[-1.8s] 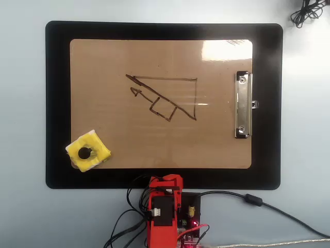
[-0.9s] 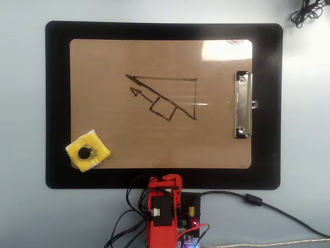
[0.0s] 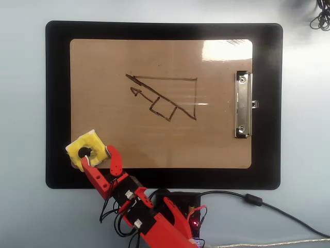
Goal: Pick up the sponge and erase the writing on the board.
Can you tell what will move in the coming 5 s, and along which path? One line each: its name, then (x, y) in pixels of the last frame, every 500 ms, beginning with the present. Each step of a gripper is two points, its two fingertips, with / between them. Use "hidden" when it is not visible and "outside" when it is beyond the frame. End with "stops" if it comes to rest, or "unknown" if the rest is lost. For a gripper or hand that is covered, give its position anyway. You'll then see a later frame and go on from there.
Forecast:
yellow sponge with black knob: (88, 151) (88, 151) (88, 151) (88, 151) (88, 151) (89, 153) (90, 155) (94, 151) (106, 125) (119, 99) (131, 83)
red robot gripper: (85, 158)/(108, 147) (75, 152)/(96, 136) (71, 151)/(90, 134) (69, 151)/(86, 134) (75, 158)/(90, 141) (77, 157)/(91, 142) (79, 155)/(91, 144) (83, 149)/(94, 139) (96, 120)/(107, 113) (109, 92)/(120, 86) (121, 73)/(132, 70)

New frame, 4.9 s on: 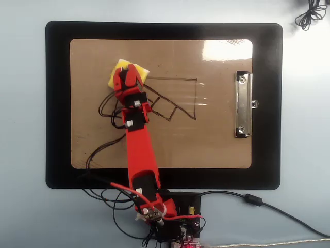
yellow sponge with black knob: (128, 79) (139, 102) (143, 100) (140, 78) (143, 83) (147, 92) (152, 101) (157, 110) (159, 102) (160, 82) (158, 99)
red robot gripper: (119, 69)/(130, 65) (130, 91)/(140, 88) (135, 89)/(144, 86) (131, 67)/(141, 64) (133, 72)/(143, 69) (138, 81)/(148, 78) (143, 89)/(152, 87) (148, 100)/(157, 97) (151, 91)/(161, 89) (153, 69)/(163, 67) (150, 87)/(160, 84)

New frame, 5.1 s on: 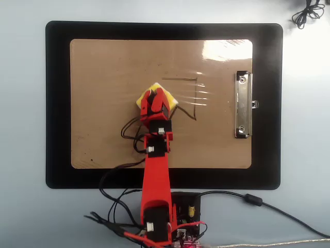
yellow sponge with black knob: (157, 103) (155, 116) (169, 105) (172, 116) (175, 129) (178, 125) (194, 108) (201, 103) (205, 101) (204, 95) (197, 81)
red robot gripper: (148, 91)/(158, 88) (146, 104)/(156, 102) (161, 92)/(171, 90) (164, 103)/(174, 101) (168, 116)/(177, 115) (172, 112)/(181, 111) (190, 95)/(200, 95) (197, 90)/(207, 90) (202, 88)/(212, 89) (202, 81)/(212, 82) (194, 67)/(204, 68)

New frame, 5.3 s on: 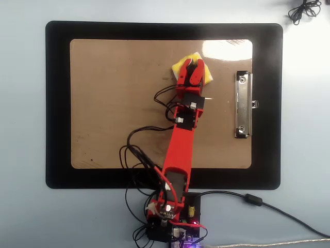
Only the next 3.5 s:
yellow sponge with black knob: (192, 72) (180, 95) (157, 103) (122, 127) (85, 152) stops
red robot gripper: (189, 59)/(200, 59) (175, 83)/(185, 82) (150, 91)/(160, 89) (112, 117)/(122, 113) (71, 145)/(81, 137) (73, 148)/(85, 138) (111, 157)/(120, 152) (148, 167)/(155, 165)

